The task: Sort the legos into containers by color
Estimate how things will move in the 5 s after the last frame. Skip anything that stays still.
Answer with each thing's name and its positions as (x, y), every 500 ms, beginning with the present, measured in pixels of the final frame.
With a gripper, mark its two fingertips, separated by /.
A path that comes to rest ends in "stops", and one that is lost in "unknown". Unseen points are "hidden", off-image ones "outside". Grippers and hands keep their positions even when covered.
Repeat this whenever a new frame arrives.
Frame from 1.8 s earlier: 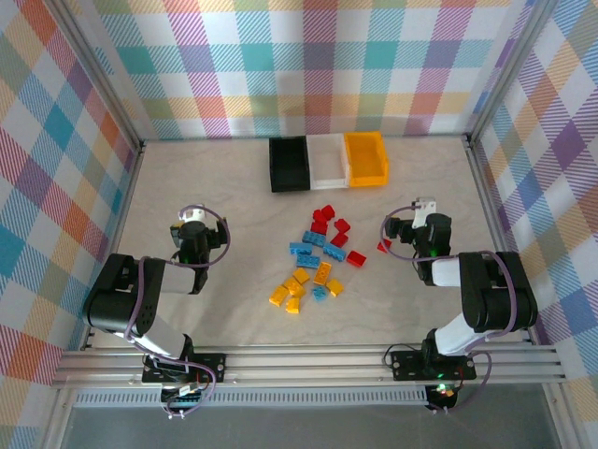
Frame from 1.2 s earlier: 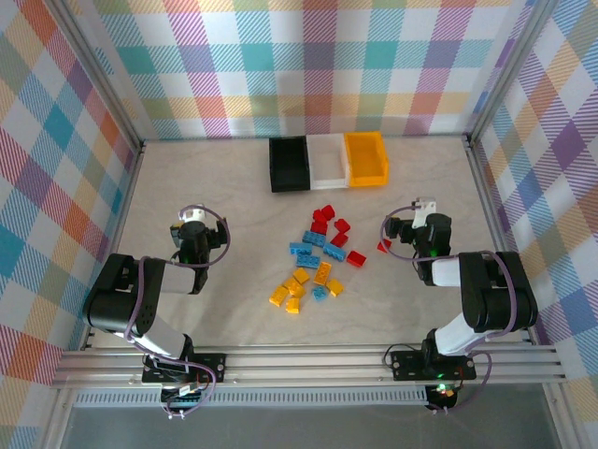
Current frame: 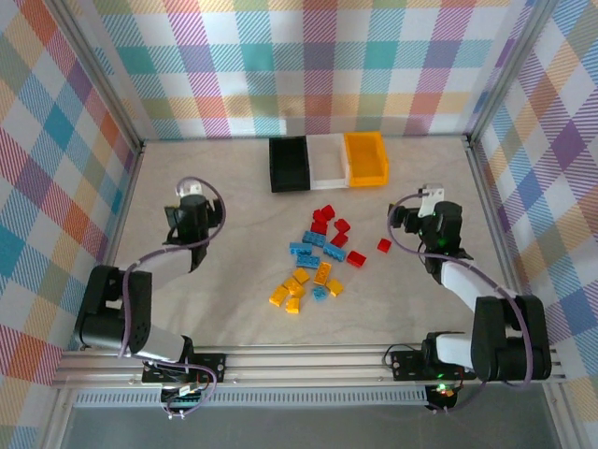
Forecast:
small red brick: (384, 245) (384, 245) (384, 245) hidden hidden hidden (385, 247) (384, 243) (377, 204) (371, 176) (365, 163)
robot's left gripper: (179, 207)/(212, 201) (172, 214)/(205, 202) (225, 212)/(258, 207) (252, 232)/(284, 232) (257, 234)/(288, 234) (257, 234)/(288, 234) (257, 234)/(288, 234) (257, 234)/(288, 234) (256, 236)/(287, 237) (255, 241)/(286, 242) (254, 245)/(285, 245)
robot's right gripper: (395, 204)/(427, 202) (388, 193)/(418, 196) (358, 230)/(387, 234) (372, 252)/(401, 260) (375, 243)/(396, 249) (376, 240)/(393, 245) (382, 239)/(393, 243) (382, 237)/(391, 240) (378, 203)/(387, 207) (362, 145)/(372, 148) (363, 150)/(372, 153)

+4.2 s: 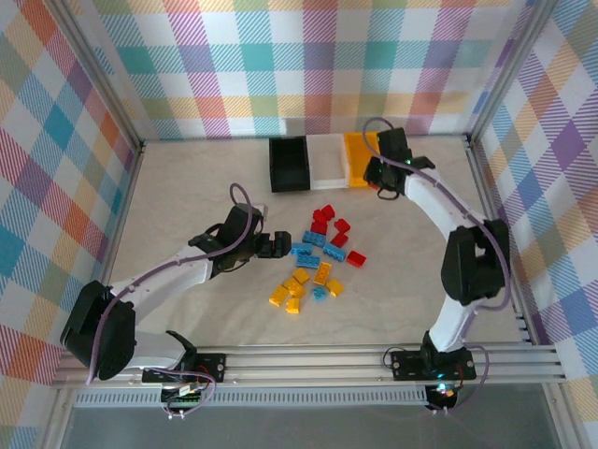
small red brick: (374, 183) (369, 171) (363, 165) (363, 190) (367, 198) (367, 199) hidden (368, 199) stops
black bin: (290, 165) (292, 165) (292, 165) (290, 171) stops
white bin: (327, 162) (330, 162) (331, 162) (328, 175) stops
yellow bin: (366, 159) (368, 159) (369, 159) (368, 179) (370, 185) stops
robot's left gripper: (255, 240)/(286, 241) (255, 241)/(285, 242) (253, 246)/(284, 246) (248, 243)/(280, 243) (247, 244)/(278, 245) (251, 247)/(282, 247) (252, 246)/(282, 246) (257, 276)/(282, 279) (249, 297)/(269, 301) (257, 300)/(275, 306) (260, 300)/(279, 306)
robot's right gripper: (371, 174)/(381, 178) (366, 146)/(375, 149) (359, 157)/(369, 161) (358, 190)/(368, 193) (361, 201)/(378, 205) (352, 189)/(374, 193) (350, 206)/(369, 208) (347, 255)/(366, 256) (343, 267)/(361, 268) stops

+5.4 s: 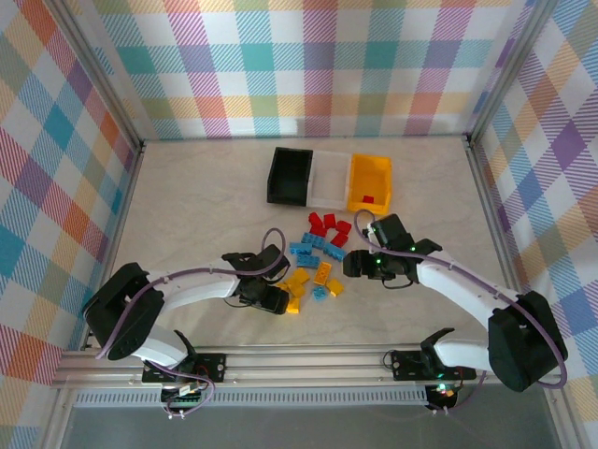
yellow brick: (278, 296) hidden hidden hidden hidden hidden hidden hidden hidden (282, 183) (282, 183)
robot's left gripper: (260, 300)/(281, 307) (267, 289)/(289, 294) (270, 288)/(289, 292) (270, 289)/(283, 293) (269, 284)/(278, 286) (277, 197)/(286, 198) (290, 179)/(298, 180) (284, 175)/(297, 178) (278, 191)/(295, 194) (261, 239)/(282, 242) (241, 264)/(264, 266)
robot's right gripper: (346, 269)/(365, 270) (345, 269)/(364, 270) (345, 270)/(364, 271) (346, 270)/(364, 271) (346, 270)/(364, 271) (346, 267)/(364, 268) (350, 267)/(369, 268) (350, 267)/(369, 268) (348, 276)/(367, 277) (337, 292)/(356, 288) (333, 292)/(350, 286)

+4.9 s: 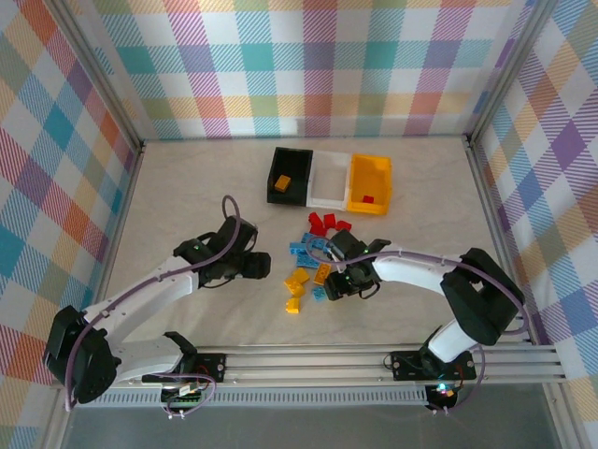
robot's left gripper: (242, 263)/(264, 264) (239, 271)/(262, 272) (239, 272)/(261, 274) (238, 274)/(261, 275) (238, 275)/(261, 276) (245, 281)/(266, 283) (247, 294)/(268, 296) (249, 294)/(270, 297) (266, 301)/(287, 306) (288, 294)/(309, 300) (283, 298)/(298, 302)
robot's right gripper: (332, 292)/(349, 286) (334, 292)/(350, 285) (333, 293)/(349, 285) (331, 292)/(344, 283) (332, 288)/(341, 282) (312, 227)/(323, 223) (289, 177)/(299, 176) (283, 177)/(298, 174) (306, 191)/(322, 189) (338, 241)/(355, 238) (341, 249)/(358, 247)

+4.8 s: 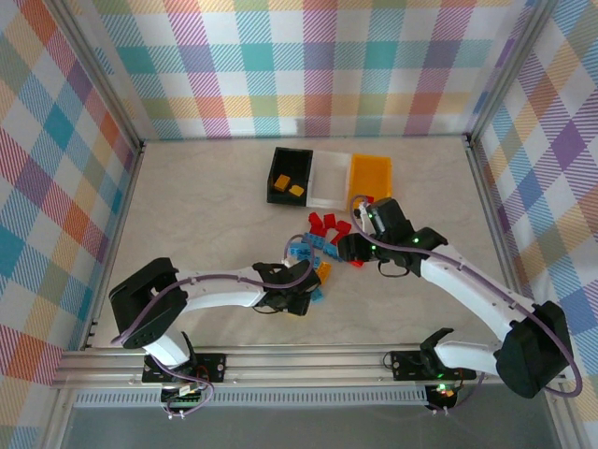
small yellow brick: (292, 307) (291, 307) hidden hidden hidden hidden (287, 192) stops
robot's left gripper: (283, 298)/(301, 303) (285, 298)/(295, 301) (271, 258)/(281, 259) (285, 178)/(295, 180) (284, 173)/(295, 175) (281, 179)/(298, 181) (258, 208)/(281, 210) (241, 228)/(265, 229) (239, 232)/(264, 234) stops
robot's right gripper: (341, 248)/(358, 246) (341, 250)/(358, 248) (339, 252)/(356, 250) (341, 261)/(358, 260) (345, 262)/(361, 261) (345, 263)/(362, 262) (317, 276)/(341, 273) (311, 268)/(337, 266) (313, 268)/(336, 267) (322, 276)/(343, 274) (325, 277)/(337, 275)

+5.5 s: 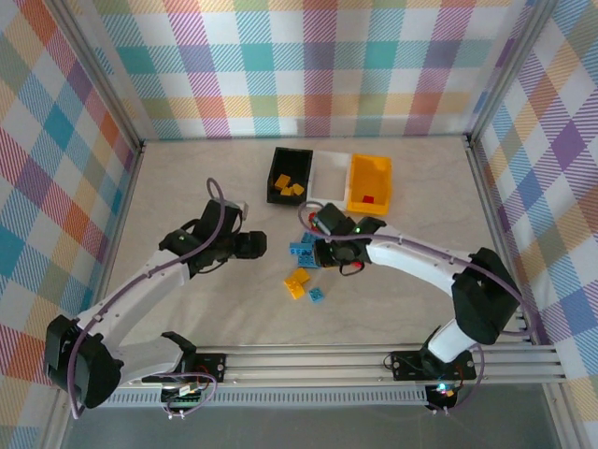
long yellow brick: (330, 259) (298, 205) (283, 180) (282, 180) (282, 180) (282, 180) (282, 180) (282, 180) (282, 180) (282, 180) hidden
robot's left gripper: (237, 241)/(261, 242) (235, 264)/(259, 263) (235, 273)/(258, 272) (246, 285)/(269, 285) (269, 293)/(297, 292) (285, 283)/(313, 281) (280, 285)/(305, 285) (280, 286)/(294, 286) (274, 285)/(283, 286) (262, 221)/(272, 221) (290, 178)/(298, 179)
robot's right gripper: (322, 257)/(332, 256) (287, 183)/(295, 183) (280, 177)/(290, 177) (280, 176)/(294, 176) (322, 210)/(337, 210) (339, 241)/(355, 240) (340, 244)/(356, 242) (340, 246)/(356, 245) (341, 249)/(357, 248) (338, 254)/(354, 254) (342, 258)/(357, 258)

